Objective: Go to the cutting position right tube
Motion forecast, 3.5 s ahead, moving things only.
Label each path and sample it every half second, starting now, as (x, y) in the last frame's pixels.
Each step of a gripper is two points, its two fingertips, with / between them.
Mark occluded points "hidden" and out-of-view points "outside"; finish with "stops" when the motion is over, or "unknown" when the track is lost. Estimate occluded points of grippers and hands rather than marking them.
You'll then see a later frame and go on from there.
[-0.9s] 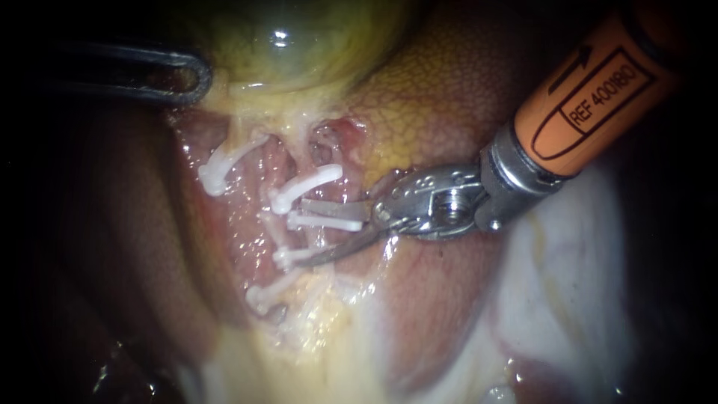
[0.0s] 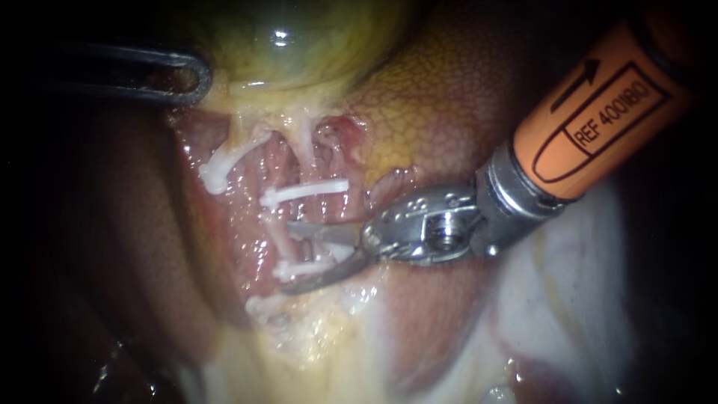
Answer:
right gripper: (286, 228)/(282, 291) (286, 241)/(283, 312) (338, 228)/(343, 301) (345, 203)/(350, 265) (342, 194)/(344, 244) (326, 208)/(321, 245) (285, 209)/(298, 251) (243, 211)/(276, 258)

